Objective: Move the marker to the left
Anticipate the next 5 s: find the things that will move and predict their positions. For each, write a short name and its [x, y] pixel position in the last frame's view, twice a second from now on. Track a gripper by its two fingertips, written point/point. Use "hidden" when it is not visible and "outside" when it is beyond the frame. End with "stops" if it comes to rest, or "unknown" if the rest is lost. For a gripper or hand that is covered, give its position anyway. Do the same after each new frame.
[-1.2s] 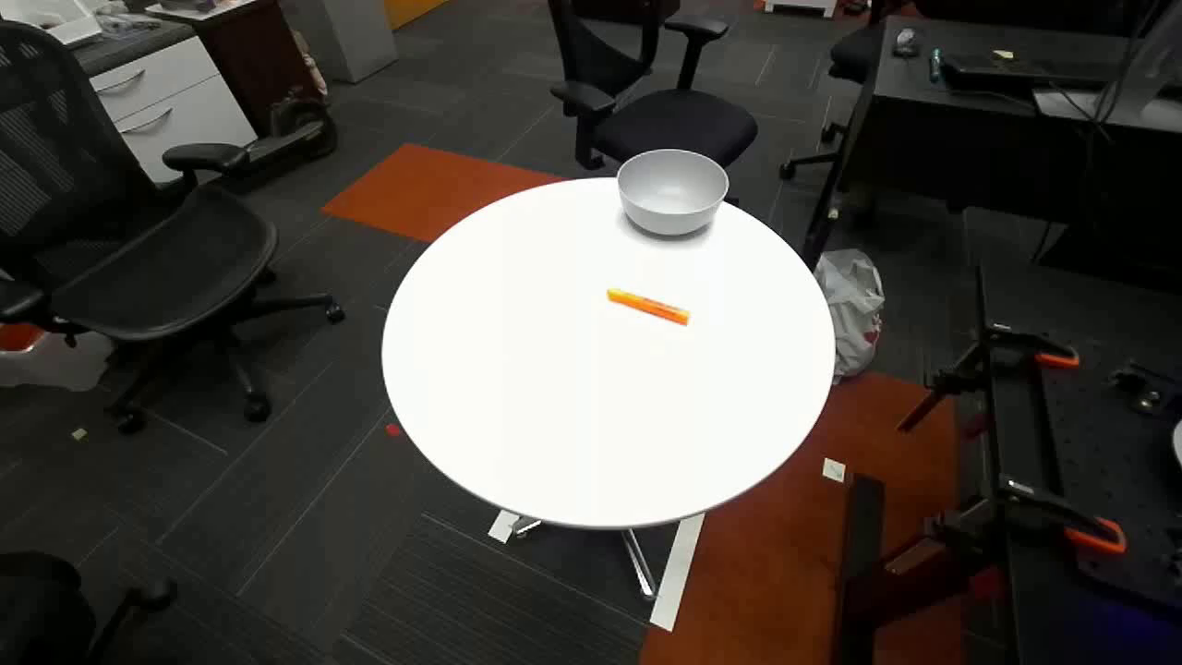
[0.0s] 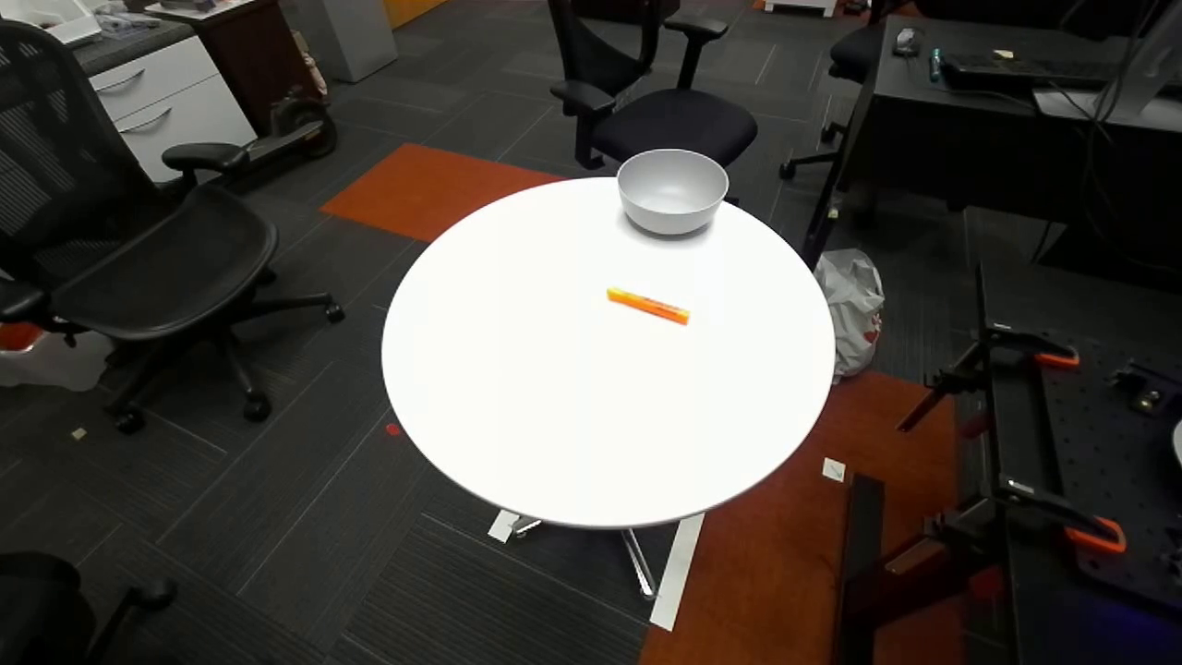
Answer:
gripper: outside/[1076, 24] [917, 37]/[893, 105] [828, 134]/[808, 196] [747, 203]/[732, 261] [699, 218]/[683, 271] [693, 222]/[676, 273] [681, 229]/[670, 279] [671, 255]/[663, 301] [658, 261]/[648, 305] [663, 280]/[653, 323] [662, 304]/[658, 323]

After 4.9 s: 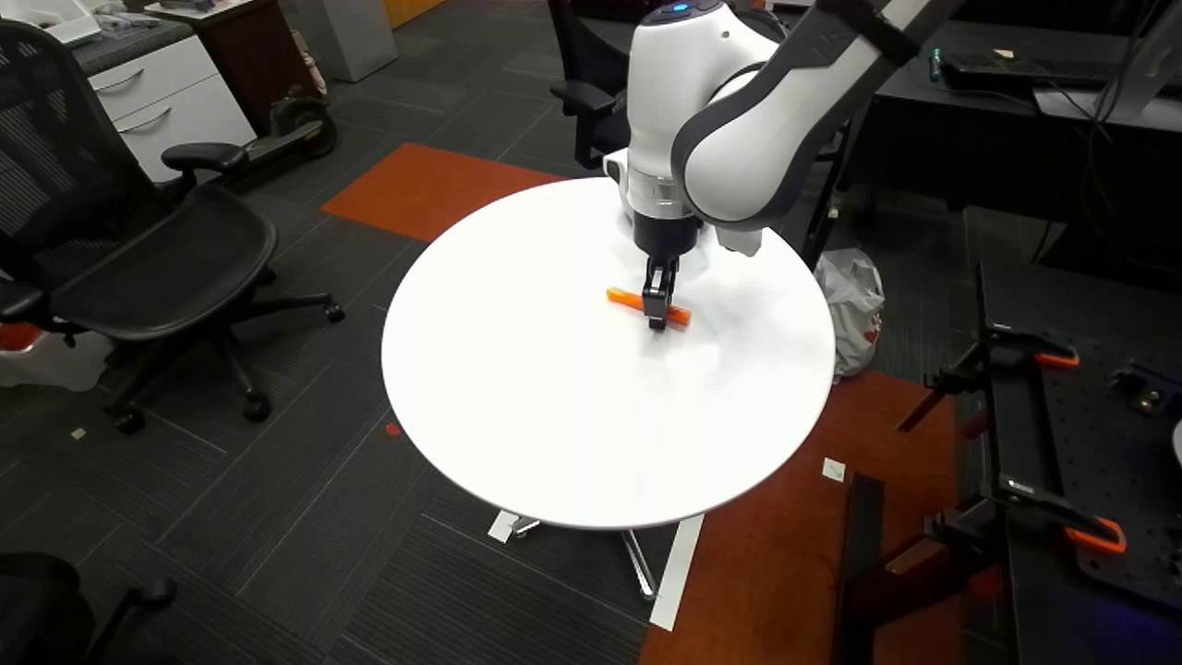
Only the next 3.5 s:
orange marker: [648, 307] [637, 316] [582, 322] [534, 340] [512, 367] [500, 382] stops
gripper: [663, 303]/[658, 325] [656, 312]/[654, 321] [592, 319]/[588, 329] [553, 342]/[545, 351] [526, 373]/[517, 383] [518, 374]/[502, 390] [512, 361]/[470, 404] [518, 333]/[474, 384]

